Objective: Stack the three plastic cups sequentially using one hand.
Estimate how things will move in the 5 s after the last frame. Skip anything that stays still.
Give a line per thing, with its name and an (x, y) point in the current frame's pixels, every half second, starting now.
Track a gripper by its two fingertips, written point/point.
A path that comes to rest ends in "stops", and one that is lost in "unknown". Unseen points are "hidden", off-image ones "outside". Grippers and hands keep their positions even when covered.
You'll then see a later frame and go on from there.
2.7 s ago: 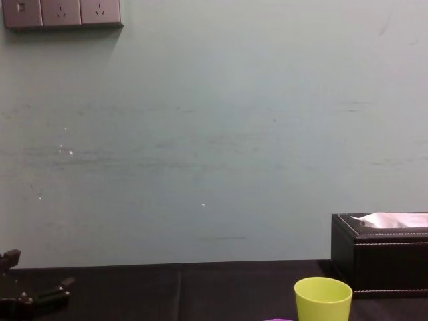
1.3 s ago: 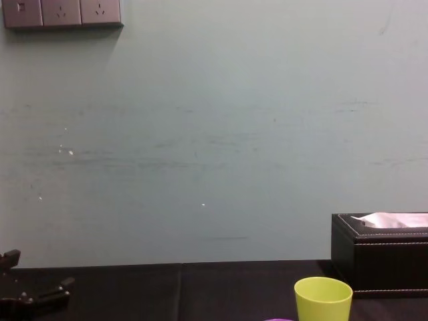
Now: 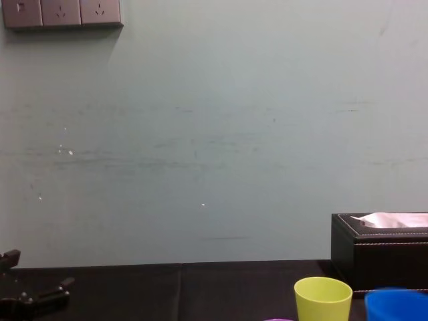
blue plastic cup: (397, 308) (372, 279) (347, 251) (331, 236) (327, 244) (324, 252) (324, 258) (324, 261) (324, 276) (324, 296) (324, 296)
right gripper: outside outside outside (302, 237)/(336, 224) (299, 245)/(333, 231) (296, 253)/(330, 239) (296, 260)/(330, 245) (296, 263)/(330, 249) (294, 265)/(336, 247) (293, 258)/(343, 239) (300, 247)/(350, 227)

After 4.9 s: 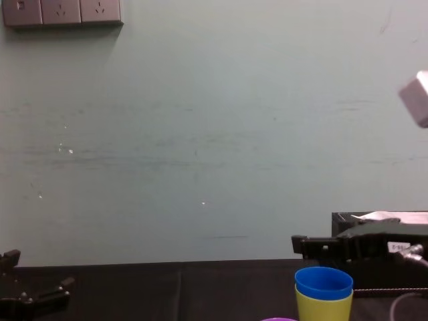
right gripper: (296, 244)/(346, 225) (318, 260)/(364, 235) (391, 316)/(427, 294) outside outside outside outside outside outside outside outside

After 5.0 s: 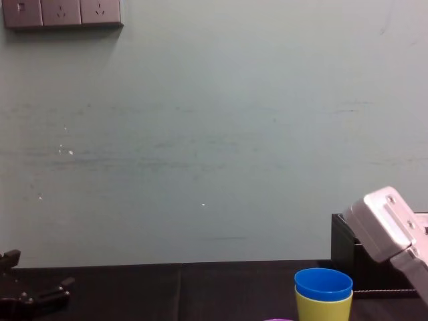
purple plastic cup: (279, 320) (278, 320) (279, 319) (284, 312) (301, 278) (316, 235) (331, 229) (333, 238) (329, 247) (325, 257) (324, 274)
right gripper: outside outside outside outside (270, 294)/(306, 281) (284, 238)/(320, 222) (300, 231)/(335, 217) (303, 241)/(338, 226) (299, 250)/(334, 235) (296, 258)/(331, 242) (293, 262)/(335, 242)

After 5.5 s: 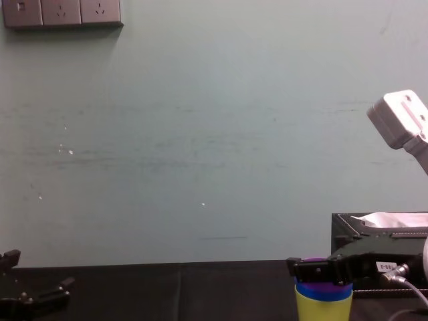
right gripper: (290, 266)/(340, 242) (290, 259)/(339, 237) (324, 231)/(378, 210) (382, 271)/(414, 248) (404, 291)/(427, 268) stops

